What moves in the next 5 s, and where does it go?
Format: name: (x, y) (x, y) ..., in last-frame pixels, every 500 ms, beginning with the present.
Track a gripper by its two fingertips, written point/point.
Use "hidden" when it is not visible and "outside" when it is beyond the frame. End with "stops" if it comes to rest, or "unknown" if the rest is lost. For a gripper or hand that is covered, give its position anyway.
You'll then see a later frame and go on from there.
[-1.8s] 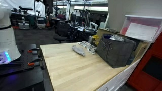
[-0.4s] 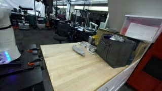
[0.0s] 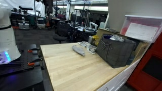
gripper: (52, 19)/(50, 20) (52, 20)/(51, 21) (64, 26)/(60, 27) (77, 27)/(72, 27) (84, 29)/(79, 29) (82, 36)/(78, 34) (81, 39)/(77, 38) (80, 42)/(76, 40) (79, 44)/(76, 42) (81, 45)/(79, 43) (80, 44)/(79, 43)

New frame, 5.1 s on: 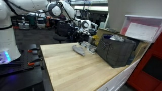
gripper: (80, 45)/(79, 43) (80, 47)/(79, 46) (82, 46)/(81, 44) (79, 45)/(77, 44) (79, 39)/(76, 39) (79, 39)/(77, 40) (79, 42)/(78, 43) (81, 45)/(80, 45) (81, 45)/(80, 44) (80, 46)/(79, 44) (82, 48)/(80, 46)

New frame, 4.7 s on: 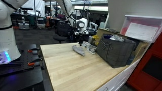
gray cloth: (78, 51) (78, 50) (78, 50) (75, 50) (70, 51) (69, 53) stops
gripper: (81, 46)/(79, 44) (82, 49)/(80, 47) (81, 52)/(80, 50) (78, 51)/(78, 51) (71, 53)/(71, 52) (76, 50)/(74, 49) (78, 45)/(76, 44) (77, 49)/(75, 47) (74, 51)/(73, 51) (73, 51)/(73, 51) (73, 46)/(73, 46)

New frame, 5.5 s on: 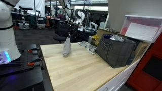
gray cloth: (67, 47) (68, 46) (70, 50) (69, 52) (70, 54) (66, 54) (60, 56) stops
gripper: (69, 38)/(69, 38) (71, 35)/(71, 35) (74, 41)/(74, 41) (73, 45)/(73, 45) (71, 48)/(71, 48) (63, 46)/(63, 46) (57, 42)/(57, 42) (67, 41)/(68, 40) (75, 43)/(74, 42) (76, 46)/(74, 44) (73, 49)/(70, 46)

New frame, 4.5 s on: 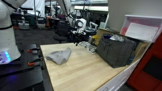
gray cloth: (60, 56) (60, 56) (60, 56) (60, 56) (70, 51) (75, 49) (75, 51) (75, 51) (75, 51) (75, 51) (72, 51)
gripper: (76, 46)/(74, 44) (74, 49)/(71, 46) (70, 51)/(68, 49) (70, 50)/(69, 49) (79, 42)/(78, 42) (83, 37)/(81, 37) (84, 40)/(82, 40) (77, 46)/(76, 45) (72, 50)/(72, 49) (70, 51)/(70, 50) (62, 49)/(62, 49)

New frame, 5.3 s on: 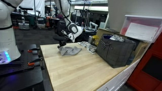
gripper: (58, 48)/(59, 48) (58, 46)/(60, 46) (67, 45)/(69, 44) (71, 48)/(71, 45) (69, 51)/(67, 47) (68, 53)/(65, 49) (68, 54)/(65, 50) (67, 54)/(65, 50) (68, 53)/(66, 49) (69, 52)/(67, 48) (69, 51)/(67, 48)

